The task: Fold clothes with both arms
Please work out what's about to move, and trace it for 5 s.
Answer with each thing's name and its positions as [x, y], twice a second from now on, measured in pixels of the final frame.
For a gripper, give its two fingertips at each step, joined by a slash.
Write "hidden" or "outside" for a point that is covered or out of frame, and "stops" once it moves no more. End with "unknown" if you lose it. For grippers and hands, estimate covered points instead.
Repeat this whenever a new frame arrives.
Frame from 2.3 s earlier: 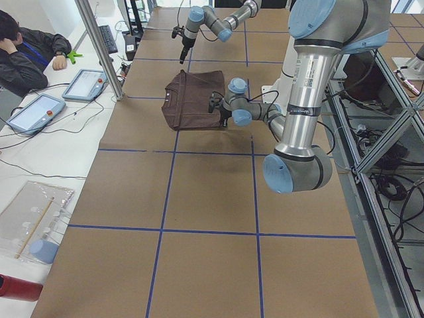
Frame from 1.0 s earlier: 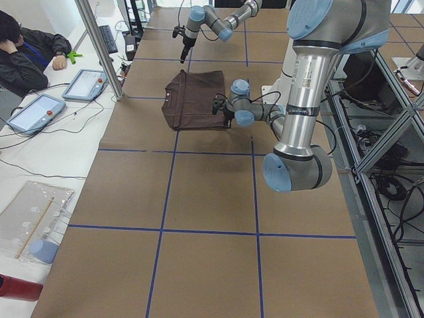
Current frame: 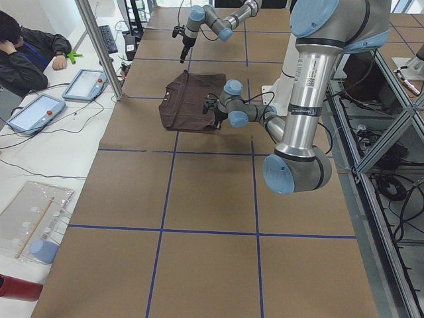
dark brown T-shirt: [193, 102] [186, 107] [180, 111] [175, 114] [170, 117] stops
robot's left gripper: [216, 128]/[216, 128] [184, 137]/[184, 137] [145, 140]/[145, 140] [136, 144]/[138, 140] [141, 144]/[150, 133] [144, 146]/[152, 134] stops
robot's right gripper: [182, 63]/[185, 55] [181, 63]/[185, 55] [181, 62]/[185, 55] [182, 64]/[187, 57] [185, 75]/[190, 69] [190, 83]/[194, 78] [191, 88]/[194, 85] [193, 92]/[196, 89] stops

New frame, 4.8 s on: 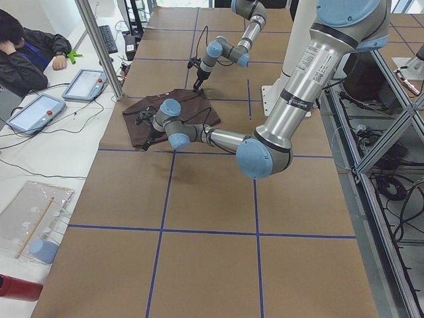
dark brown T-shirt: [170, 117] [170, 117] [178, 112] [190, 106] [207, 99] stops
robot's right gripper: [195, 92]/[196, 90] [196, 90]/[196, 90] [211, 86]/[211, 85] [234, 80]/[234, 80] [239, 81]/[240, 78] [241, 83]/[240, 75] [244, 84]/[241, 77] [246, 85]/[244, 80] [244, 83]/[244, 83] [244, 81]/[244, 81] [249, 82]/[249, 82]

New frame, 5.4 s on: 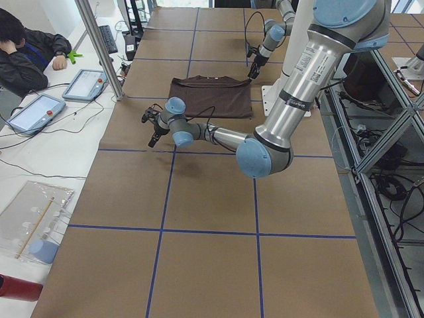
robot's left gripper: [151, 146]/[158, 134] [151, 145]/[158, 133] [151, 145]/[158, 134] [151, 145]/[159, 134] [151, 145]/[159, 134] [151, 145]/[159, 134] [156, 138]/[163, 125] [195, 123]/[200, 108] [235, 117]/[234, 103] [251, 117]/[249, 110] [253, 116]/[251, 110]
robot's right gripper: [249, 82]/[248, 77] [244, 79]/[242, 71] [243, 85]/[240, 76] [243, 85]/[240, 75] [241, 82]/[239, 71] [237, 77]/[235, 67] [233, 71]/[232, 62] [231, 68]/[233, 62] stops

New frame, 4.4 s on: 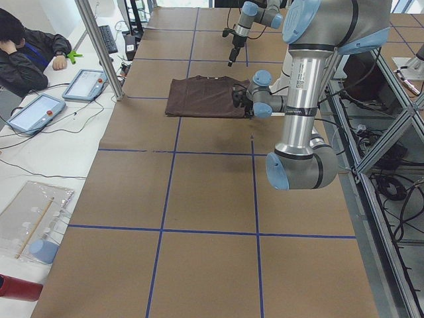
robot's left gripper: [248, 117]/[246, 108] [253, 116]/[251, 110] [252, 116]/[250, 110] [251, 115]/[249, 110] [251, 115]/[249, 110] [250, 113]/[250, 113] [250, 111]/[250, 111] [250, 108]/[250, 108] stops
robot's right gripper: [229, 66]/[233, 62] [229, 66]/[233, 62] [229, 66]/[232, 62] [229, 66]/[232, 62] [228, 66]/[232, 62] [227, 66]/[231, 62] [231, 71]/[235, 67] [235, 79]/[240, 74] [235, 81]/[239, 76] [234, 83]/[238, 79] [235, 85]/[239, 80]

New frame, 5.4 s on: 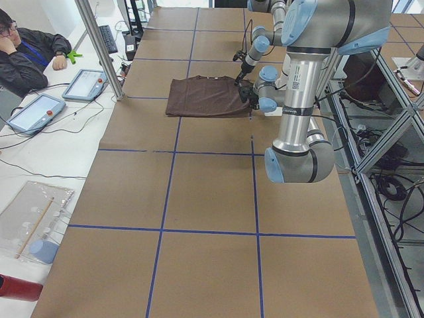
robot's left gripper: [250, 106]/[250, 106] [250, 106]/[250, 106] [250, 107]/[250, 106] [250, 100]/[250, 99] [260, 82]/[260, 82] [248, 83]/[248, 82] [223, 85]/[223, 85] [209, 95]/[209, 95] [202, 100]/[202, 100] [199, 104]/[199, 103] [193, 110]/[195, 98]
robot's right gripper: [235, 85]/[240, 80] [236, 85]/[240, 80] [237, 84]/[238, 82] [238, 79]/[239, 78] [248, 61]/[248, 60] [244, 63]/[244, 63] [229, 66]/[230, 66] [218, 75]/[218, 75] [215, 75]/[215, 75] [213, 76]/[215, 74] [210, 78]/[215, 70]

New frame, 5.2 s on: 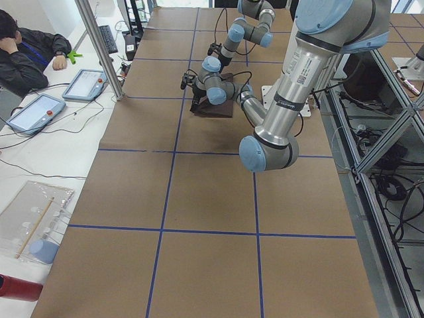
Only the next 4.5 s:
robot's right gripper: [214, 81]/[218, 73] [221, 89]/[223, 79] [221, 89]/[220, 78] [208, 82]/[208, 70] [190, 75]/[191, 64] [198, 78]/[200, 69] [210, 83]/[212, 75] [212, 83]/[214, 75] [215, 84]/[216, 77] [216, 84]/[217, 78]

